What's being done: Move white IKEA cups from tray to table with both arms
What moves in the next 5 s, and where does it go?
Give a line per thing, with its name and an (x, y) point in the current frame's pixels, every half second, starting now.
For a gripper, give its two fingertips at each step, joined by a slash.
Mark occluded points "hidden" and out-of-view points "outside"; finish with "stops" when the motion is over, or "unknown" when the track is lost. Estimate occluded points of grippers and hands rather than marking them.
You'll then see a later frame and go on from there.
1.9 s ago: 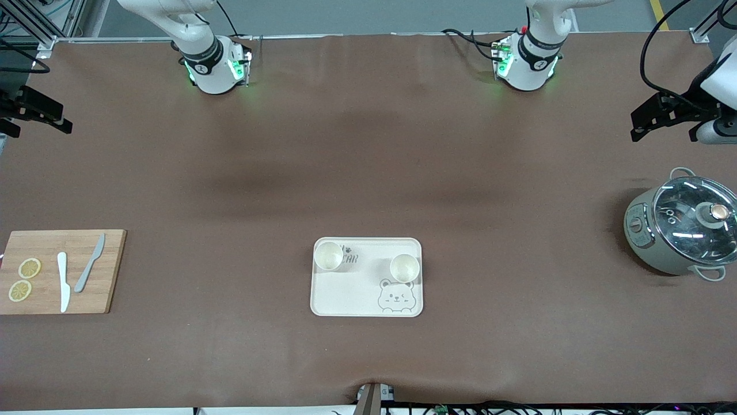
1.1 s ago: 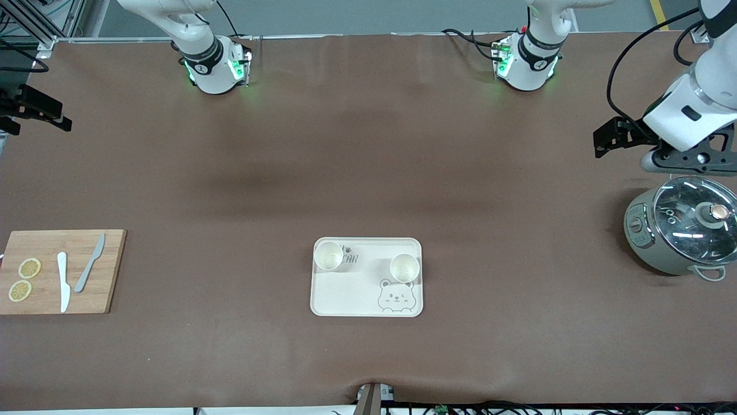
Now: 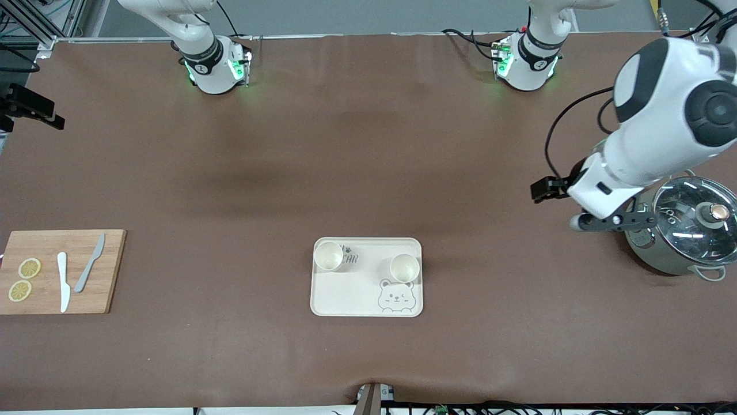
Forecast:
white cup: (404, 267) (404, 267) (404, 267) (404, 267) (406, 268) (424, 271) (474, 271) (525, 269) (547, 264) (545, 261) (542, 255)
robot's left gripper: (536, 199)/(578, 198) (464, 222)/(502, 217) (411, 246)/(441, 236) (406, 258)/(425, 250) (411, 262)/(417, 260) (423, 270)/(424, 270) (474, 264)/(475, 264) (544, 267)/(544, 267) (559, 261)/(560, 260) (556, 257)/(557, 256) (552, 252)/(553, 252)
robot's right gripper: (15, 128)/(62, 125) (15, 128)/(62, 125) (15, 128)/(62, 125) (15, 132)/(60, 131) (48, 155)/(90, 153) (79, 181)/(119, 177) (139, 203)/(175, 201) (244, 230)/(277, 239) (286, 242)/(315, 253) (303, 247)/(323, 256) (315, 251)/(316, 252)

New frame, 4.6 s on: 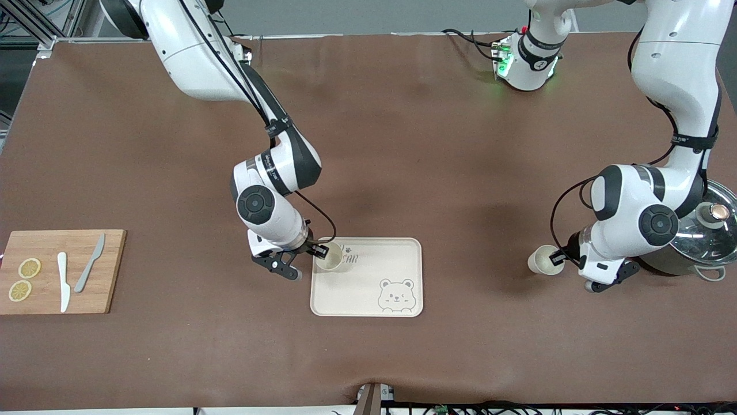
white cup: (329, 256) (329, 256) (312, 250) (248, 241) (192, 225) (175, 220) (164, 217) stops
robot's left gripper: (556, 256)/(556, 256) (552, 250)/(552, 250) (547, 250)/(558, 245) (555, 257)/(584, 242) (576, 255)/(609, 243) (596, 254)/(636, 248) (618, 248)/(662, 241) (639, 203)/(688, 196) (642, 141)/(696, 135) (662, 120)/(718, 118) (644, 121)/(697, 120)
robot's right gripper: (305, 248)/(322, 255) (316, 251)/(316, 252) (305, 243)/(306, 243) (232, 237)/(233, 237) (166, 221)/(166, 221) (149, 220)/(149, 220) (147, 217)/(147, 217) (140, 216)/(156, 214) (106, 223)/(138, 217) (63, 219)/(102, 210) (46, 167)/(90, 158)

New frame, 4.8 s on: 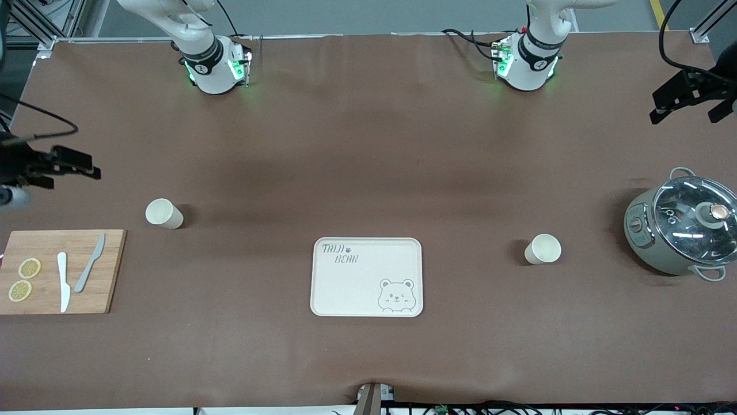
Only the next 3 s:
robot's left gripper: (655, 121)/(709, 119) (631, 122)/(683, 121) (624, 129)/(676, 129) (625, 130)/(678, 130) (629, 129)/(682, 129) (638, 130)/(691, 128) (637, 128)/(690, 127)
robot's right gripper: (57, 186)/(100, 177) (49, 154)/(93, 146) (48, 148)/(91, 148) (35, 141)/(81, 143) (37, 137)/(83, 139) stops

